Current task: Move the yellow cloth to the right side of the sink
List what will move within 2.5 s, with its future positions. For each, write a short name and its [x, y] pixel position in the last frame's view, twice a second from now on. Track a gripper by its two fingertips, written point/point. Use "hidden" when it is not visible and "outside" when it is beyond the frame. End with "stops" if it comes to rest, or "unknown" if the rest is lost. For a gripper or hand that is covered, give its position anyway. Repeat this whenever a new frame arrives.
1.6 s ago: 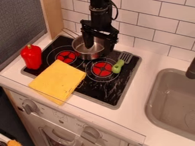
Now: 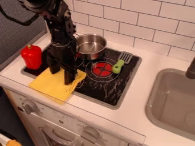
yellow cloth: [58, 81] [64, 83] [86, 94] [91, 96] [95, 94] [100, 92]
black robot gripper: [54, 73]/[68, 84] [61, 75]/[76, 86] [87, 87]/[103, 100] [91, 88]/[110, 103] [94, 84]/[114, 96] [97, 80]/[118, 89]

